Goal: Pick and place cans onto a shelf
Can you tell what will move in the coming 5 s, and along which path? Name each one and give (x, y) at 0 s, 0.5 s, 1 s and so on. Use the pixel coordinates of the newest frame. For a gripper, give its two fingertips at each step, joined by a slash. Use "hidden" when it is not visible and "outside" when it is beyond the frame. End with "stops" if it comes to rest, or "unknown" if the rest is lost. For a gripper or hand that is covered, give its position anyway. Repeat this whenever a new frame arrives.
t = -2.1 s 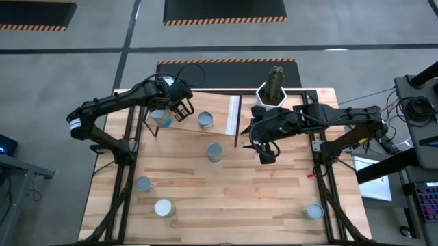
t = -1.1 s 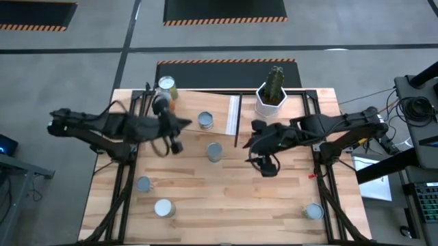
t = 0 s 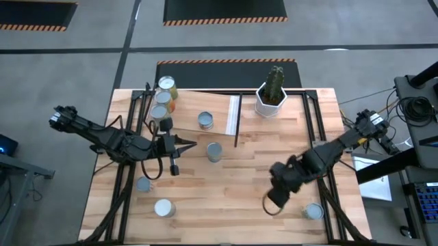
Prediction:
can with colorful label: (313, 211) (313, 211) (313, 211) (313, 211) (313, 211) (291, 202) (253, 173) (218, 119) (219, 111) (220, 104) (222, 98)
robot's left gripper: (197, 143)/(197, 143) (197, 145)/(197, 145) (197, 145)/(197, 145) (197, 145)/(197, 145) (197, 145)/(197, 145) (195, 144)/(195, 144) (188, 140)/(188, 140) (186, 139)/(186, 139) stops
robot's right gripper: (279, 199)/(285, 193) (299, 209)/(310, 203) (310, 216)/(324, 205) (309, 217)/(322, 206) (310, 216)/(320, 207) (292, 210)/(302, 201) (255, 177)/(262, 166) (225, 124)/(230, 111) (223, 98)/(229, 88) (224, 99)/(230, 89) (223, 102)/(228, 91)

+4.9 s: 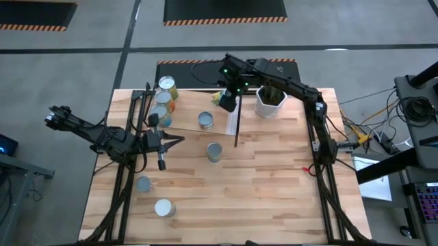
robot's left gripper: (185, 138)/(185, 138) (185, 138)/(185, 138) (185, 138)/(185, 138) (193, 141)/(193, 141) (202, 128)/(202, 128) (221, 112)/(221, 112) (228, 97)/(228, 97) (225, 92)/(225, 92) (225, 93)/(225, 93) (224, 96)/(224, 96) (215, 94)/(215, 94)
robot's right gripper: (223, 102)/(228, 91) (222, 103)/(229, 91) (224, 101)/(230, 89) (223, 136)/(224, 126) (241, 151)/(241, 147) (261, 148)/(261, 148) (267, 147)/(267, 147) stops

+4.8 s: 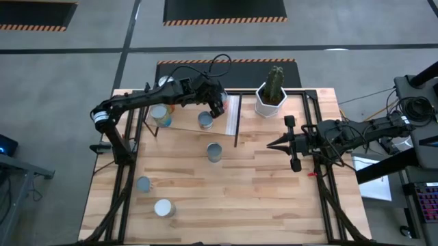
can with colorful label: (221, 100) hidden hidden hidden hidden hidden hidden (184, 118) stops
robot's left gripper: (221, 96)/(221, 96) (207, 94)/(207, 94) (197, 97)/(197, 97) (191, 104)/(191, 104) (187, 113)/(187, 113) (184, 115)/(184, 115) (185, 116)/(185, 116) (189, 157)/(189, 157) (168, 189)/(168, 189) (149, 195)/(149, 195) (141, 186)/(146, 187)

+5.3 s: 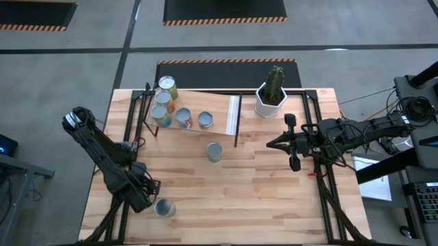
small white and orange can: hidden hidden hidden hidden hidden (179, 163) (197, 123) (205, 99) hidden hidden hidden
robot's left gripper: (137, 184)/(150, 187) (134, 182)/(151, 186) (135, 183)/(151, 186) (137, 183)/(149, 186) (139, 187)/(151, 192) (173, 159)/(181, 170) (186, 114)/(195, 125) (200, 94)/(209, 105) (200, 83)/(209, 93) (200, 89)/(208, 99) (201, 93)/(209, 103)

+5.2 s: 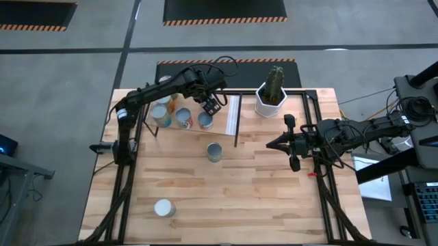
robot's left gripper: (201, 94)/(209, 103) (201, 95)/(210, 103) (202, 97)/(210, 106) (201, 97)/(211, 108) (204, 96)/(214, 108) (220, 130)/(219, 144) (218, 149)/(217, 163) (210, 144)/(211, 158) (197, 143)/(198, 157) (189, 151)/(189, 163) (190, 157)/(190, 170)
robot's right gripper: (266, 146)/(266, 146) (266, 146)/(266, 146) (266, 146)/(266, 146) (265, 144)/(265, 144) (265, 144)/(265, 144) (265, 144)/(265, 144) (265, 144)/(265, 144) (265, 143)/(265, 143) (259, 143)/(259, 143) (240, 153)/(240, 153) (235, 170)/(235, 170)

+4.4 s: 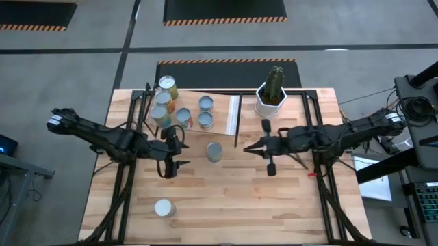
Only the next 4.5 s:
robot's left gripper: (189, 148)/(190, 161) (190, 156)/(190, 169) (192, 158)/(192, 171) (195, 161)/(196, 173) (199, 159)/(200, 171) (200, 159)/(201, 171) (200, 159)/(201, 171) (211, 157)/(212, 167) (214, 154)/(214, 155) (215, 159)/(215, 159)
robot's right gripper: (244, 150)/(244, 150) (235, 167)/(235, 167) (227, 169)/(227, 169) (223, 159)/(223, 159) (223, 158)/(223, 158) (220, 158)/(220, 157) (214, 162)/(218, 151) (216, 165)/(219, 153) (222, 162)/(222, 161) (222, 161)/(222, 161)

